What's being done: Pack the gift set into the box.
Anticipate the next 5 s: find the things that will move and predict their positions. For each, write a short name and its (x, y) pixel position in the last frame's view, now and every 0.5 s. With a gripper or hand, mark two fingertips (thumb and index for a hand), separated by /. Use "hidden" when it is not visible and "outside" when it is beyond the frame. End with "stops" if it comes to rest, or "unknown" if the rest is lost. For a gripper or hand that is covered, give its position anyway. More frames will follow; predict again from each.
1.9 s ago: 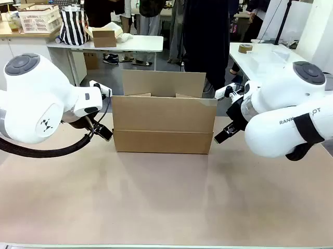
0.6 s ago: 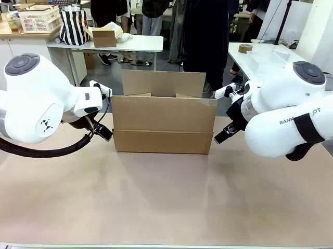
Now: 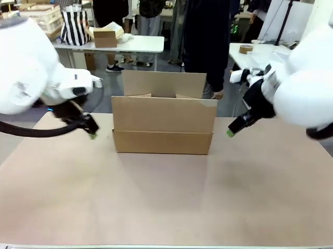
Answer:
grey zippered pouch: hidden (317, 84) (317, 84) (317, 84) (317, 84) (317, 84) (311, 80) (295, 70) (278, 61) (269, 56) (270, 58)
hand on the left: (219, 98)/(212, 99) (217, 96)/(211, 97) (217, 97)/(210, 98) (216, 97)/(209, 97) (247, 79)/(245, 81) (297, 54)/(301, 57) outside outside outside (275, 53)/(278, 54) (277, 55)/(281, 54)
robot's left gripper: (95, 137)/(75, 127) (82, 119)/(58, 108) (86, 104)/(72, 97) (33, 61)/(53, 68) (35, 66)/(54, 73) (40, 67)/(55, 74) (121, 44)/(108, 54) (142, 68)/(120, 64) (148, 69)/(126, 64) (155, 69)/(130, 75) (158, 92)/(134, 92)
robot's right gripper: (246, 125)/(228, 134) (276, 101)/(252, 110) (261, 104)/(243, 101) (275, 70)/(287, 35) (274, 76)/(283, 41) (277, 75)/(287, 40) stops

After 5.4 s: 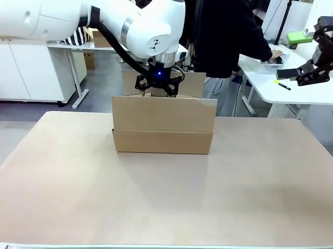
black pen with yellow cap: (283, 85) (283, 85) (282, 77) (282, 46) (268, 62) hidden hidden hidden hidden hidden hidden
hand on the left: (278, 56)/(284, 54) (279, 69)/(284, 67) (279, 76)/(283, 75) (283, 47)/(286, 49) (271, 62)/(275, 62) (277, 56)/(280, 56) (283, 51)/(286, 50) (286, 48)/(289, 46) outside outside outside
robot's left gripper: (167, 101)/(145, 97) (163, 107)/(141, 101) (157, 113)/(136, 105) (147, 113)/(127, 102) (145, 113)/(126, 102) (142, 104)/(123, 91) (131, 92)/(111, 78) (122, 89)/(99, 77) (114, 92)/(90, 85) (111, 100)/(88, 100) (111, 102)/(94, 109)

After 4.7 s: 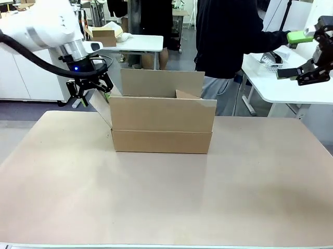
hand on the left: outside (267, 60)/(272, 59) (268, 60)/(273, 58) (269, 60)/(274, 59) outside (245, 61)/(250, 59) outside outside outside outside outside
hand on the right: outside outside outside outside (264, 39)/(269, 40) (268, 46)/(274, 46) outside outside outside outside outside
robot's right gripper: (276, 75)/(286, 41) (276, 75)/(286, 41) (242, 59)/(234, 37) (220, 61)/(199, 65) (218, 62)/(196, 61) (203, 81)/(179, 71) (189, 90)/(165, 84) (183, 95)/(159, 97) (184, 92)/(162, 98) (187, 98)/(166, 105) (193, 101)/(172, 108)

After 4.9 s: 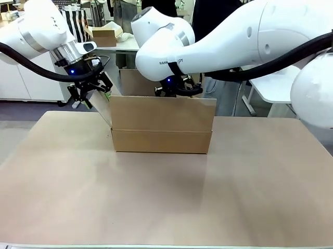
white plastic basket: hidden hidden (268, 62) (267, 62) (266, 62) (266, 62) (258, 61) (241, 58) (229, 60) (221, 67) (215, 65)
grey zippered pouch: hidden hidden hidden hidden (270, 59) (270, 59) hidden (240, 54) (234, 57) (225, 65) (217, 63)
small white packet: hidden hidden hidden hidden hidden hidden hidden (236, 58) (220, 60) (204, 63) (192, 58)
hand on the left: outside outside outside outside outside (276, 64)/(274, 70) outside (234, 58)/(231, 62) (214, 59)/(211, 64) (198, 62)/(195, 66) (187, 56)/(185, 61)
hand on the right: outside outside outside outside outside outside outside (242, 45)/(248, 46) (242, 48)/(247, 49) (240, 57)/(246, 60) (239, 57)/(244, 61)
robot's right gripper: (192, 101)/(171, 107) (196, 103)/(175, 110) (203, 99)/(183, 106) (219, 94)/(196, 101) (224, 93)/(200, 95) (231, 104)/(208, 101) (230, 107)/(210, 100) (234, 115)/(218, 105) stops

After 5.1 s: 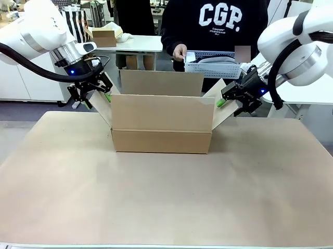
white plastic basket: (214, 64) (191, 51) (174, 47) (168, 79) (166, 88) (164, 110) hidden hidden hidden hidden hidden
grey zippered pouch: (216, 62) (197, 46) (180, 39) (173, 73) (171, 80) hidden hidden hidden hidden hidden hidden
small white packet: (190, 57) (165, 42) (141, 34) (139, 67) (138, 72) hidden hidden hidden hidden hidden hidden
hand on the left: (185, 55)/(183, 59) (158, 38)/(156, 44) (133, 30)/(128, 36) (132, 64)/(126, 68) (131, 74)/(127, 78) (131, 98)/(125, 104) (133, 100)/(127, 106) (134, 91)/(128, 97) outside outside outside
hand on the right: (239, 56)/(243, 61) (220, 39)/(225, 46) (213, 33)/(219, 38) (207, 65)/(212, 70) (200, 76)/(205, 80) (196, 99)/(202, 105) (194, 102)/(199, 107) (194, 92)/(198, 98) outside outside outside

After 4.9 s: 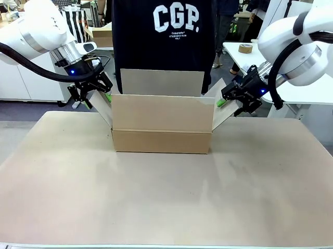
hand on the left: outside outside outside outside (161, 62)/(157, 68) (150, 80)/(144, 86) (137, 102)/(127, 108) (125, 109)/(111, 115) (129, 101)/(115, 110) (132, 107)/(121, 122) (125, 116)/(114, 129)
hand on the right: outside outside (220, 110)/(218, 115) (212, 90)/(213, 95) (201, 56)/(204, 62) (191, 62)/(195, 71) (181, 77)/(186, 91) (175, 87)/(180, 102) (174, 88)/(178, 103) (182, 92)/(183, 103) (190, 97)/(191, 103)
robot's left gripper: (111, 102)/(92, 108) (111, 102)/(92, 108) (96, 70)/(76, 79) (47, 52)/(37, 71) (37, 55)/(41, 80) (36, 55)/(38, 79) stops
robot's right gripper: (234, 116)/(218, 106) (234, 116)/(218, 106) (255, 87)/(241, 72) (303, 93)/(298, 68) (315, 105)/(322, 76) (312, 104)/(317, 76) stops

